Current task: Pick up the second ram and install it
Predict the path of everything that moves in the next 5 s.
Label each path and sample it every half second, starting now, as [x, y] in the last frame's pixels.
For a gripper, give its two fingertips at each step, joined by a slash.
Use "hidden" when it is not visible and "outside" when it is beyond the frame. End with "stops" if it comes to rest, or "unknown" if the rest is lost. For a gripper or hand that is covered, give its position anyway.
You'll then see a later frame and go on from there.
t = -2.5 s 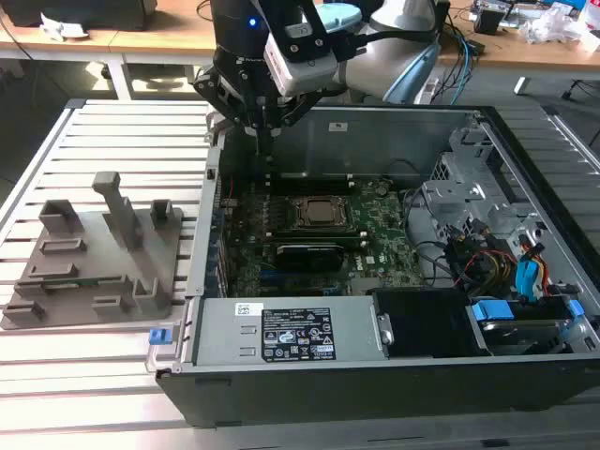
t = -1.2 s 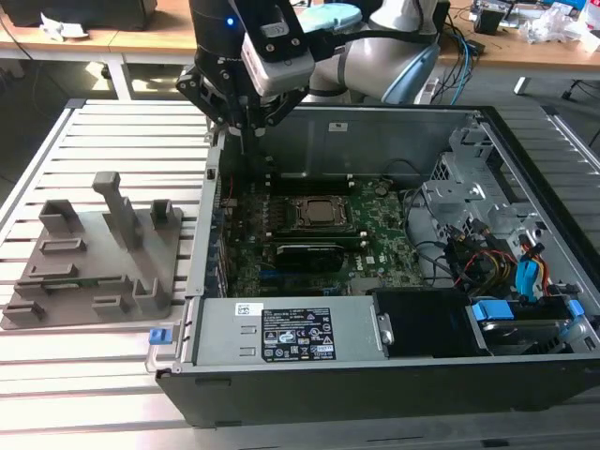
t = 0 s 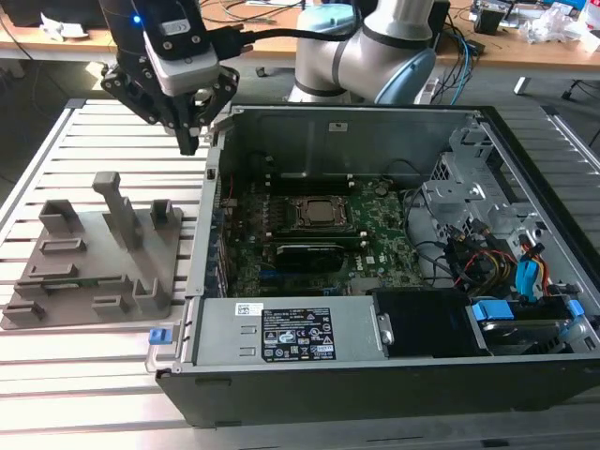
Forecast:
gripper: [191, 164]/[190, 164] [165, 165]/[164, 165] [146, 165]/[145, 165] [128, 166]/[127, 166] [109, 166]/[108, 166] [91, 166]/[90, 166] [64, 167]/[63, 167] [44, 168]/[44, 168] [39, 171]/[39, 171] [36, 176]/[36, 176] [33, 178]/[32, 178]

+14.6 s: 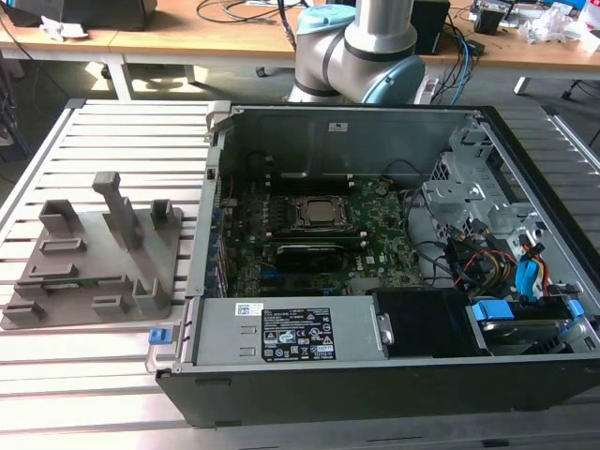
gripper: [22, 174]/[22, 175] [23, 174]/[23, 175] [24, 174]/[24, 174] [27, 169]/[21, 179] [28, 169]/[19, 183] [27, 171]/[19, 184] [27, 171]/[19, 184] [29, 175]/[22, 188] [33, 180]/[25, 193] [35, 183]/[27, 196] [38, 189]/[31, 202]

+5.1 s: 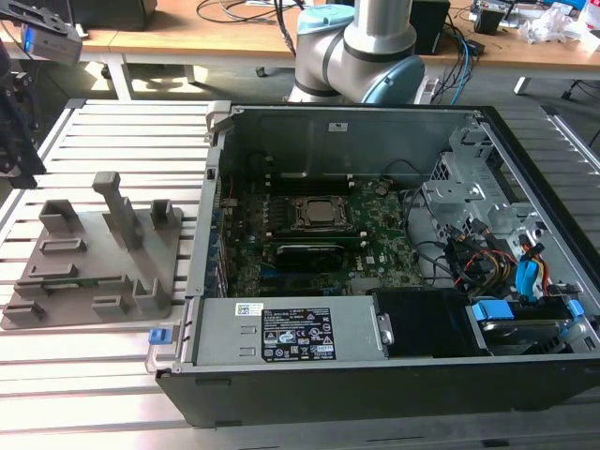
gripper: [39, 190]/[32, 203] [42, 194]/[35, 207] [43, 197]/[37, 210] [45, 199]/[38, 212] [46, 201]/[39, 213] [48, 203]/[41, 216] [52, 210]/[45, 222] [54, 214]/[48, 226] [57, 218]/[51, 230] [60, 222]/[54, 235] [62, 225]/[56, 238]

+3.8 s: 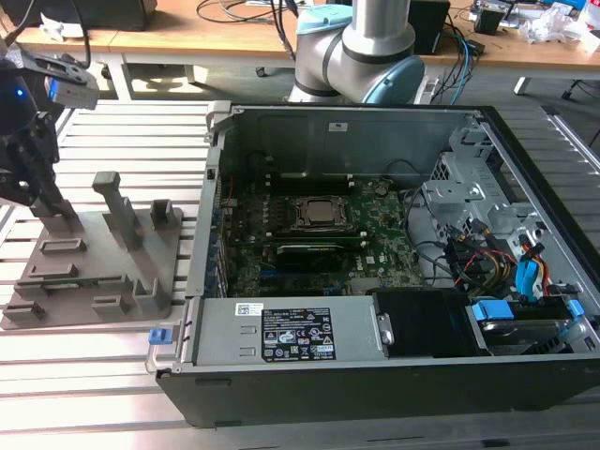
gripper: [56, 216]/[50, 229] [59, 220]/[53, 233] [61, 224]/[55, 236] [63, 228]/[58, 240] [65, 232]/[60, 245] [64, 245]/[59, 258] [64, 251]/[59, 264] [66, 256]/[61, 270] [71, 262]/[65, 275] [73, 266]/[68, 279] [74, 275]/[69, 288]

